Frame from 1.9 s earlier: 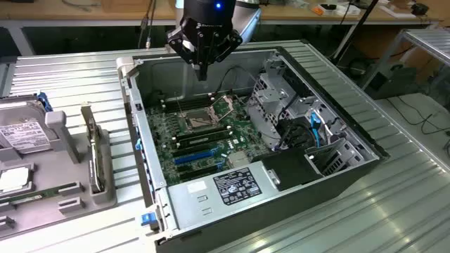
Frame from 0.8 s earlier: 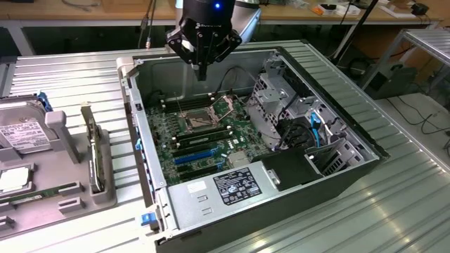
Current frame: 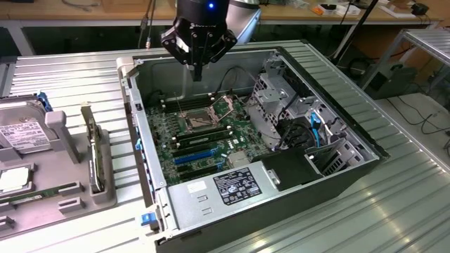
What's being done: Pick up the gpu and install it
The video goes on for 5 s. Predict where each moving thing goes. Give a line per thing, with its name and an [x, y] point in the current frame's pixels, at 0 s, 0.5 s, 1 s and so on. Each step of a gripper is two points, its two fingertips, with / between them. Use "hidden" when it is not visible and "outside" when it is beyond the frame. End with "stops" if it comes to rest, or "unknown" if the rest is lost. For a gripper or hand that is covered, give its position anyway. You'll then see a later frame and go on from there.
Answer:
gripper: [195, 77]/[195, 77] [192, 77]/[192, 77] [187, 78]/[186, 78] [182, 79]/[182, 79] [179, 79]/[179, 79] [176, 79]/[176, 79] [173, 80]/[172, 80] [170, 80]/[170, 80] [167, 80]/[167, 80] [164, 81]/[164, 81] [162, 81]/[161, 81]

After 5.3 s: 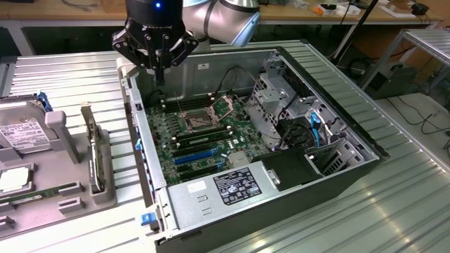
gripper: [159, 81]/[159, 81] [157, 82]/[156, 82] [155, 82]/[154, 82] [152, 82]/[152, 82] [150, 82]/[150, 82] [146, 83]/[146, 83] [144, 83]/[143, 83] [141, 84]/[140, 84] [138, 84]/[138, 84] [131, 85]/[130, 85] [127, 85]/[126, 85]

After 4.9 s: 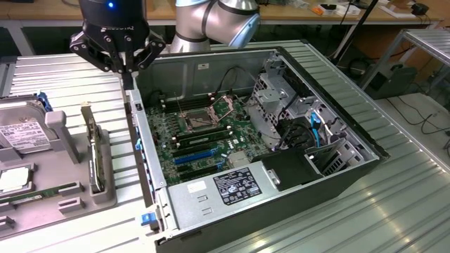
gripper: [128, 85]/[127, 85] [123, 86]/[122, 86] [119, 87]/[118, 87] [112, 87]/[112, 87] [106, 88]/[106, 88] [100, 89]/[100, 89] [94, 90]/[94, 90] [89, 90]/[88, 90] [84, 91]/[83, 91] [83, 91]/[83, 91] [72, 92]/[71, 92]

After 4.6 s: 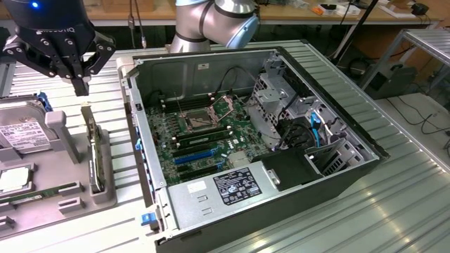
gripper: [82, 91]/[81, 91] [71, 92]/[71, 92] [71, 92]/[71, 93] [72, 93]/[71, 93] [72, 93]/[71, 93] [75, 93]/[68, 93] [83, 91]/[59, 94] [83, 91]/[59, 94] [83, 93]/[59, 95] stops

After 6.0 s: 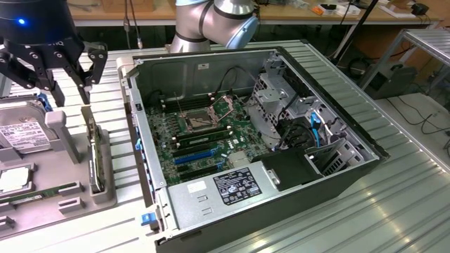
gripper: [85, 99]/[62, 102] [86, 101]/[63, 104] [87, 104]/[64, 106] [87, 105]/[65, 108] [88, 107]/[66, 110] [89, 109]/[67, 112] [89, 111]/[68, 114] [90, 113]/[69, 116] [91, 115]/[70, 117] [92, 118]/[70, 120] [93, 124]/[71, 127]

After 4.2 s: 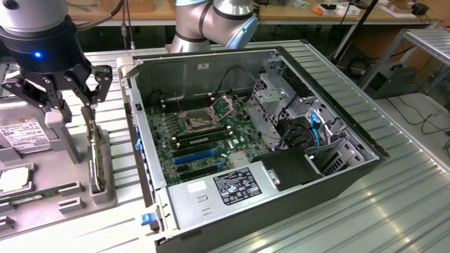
gripper: [91, 116]/[70, 118] [92, 121]/[71, 124] [93, 125]/[72, 128] [94, 130]/[73, 133] [95, 134]/[74, 136] [96, 136]/[75, 139] [96, 138]/[76, 141] [97, 140]/[76, 143] [97, 141]/[77, 144] stops

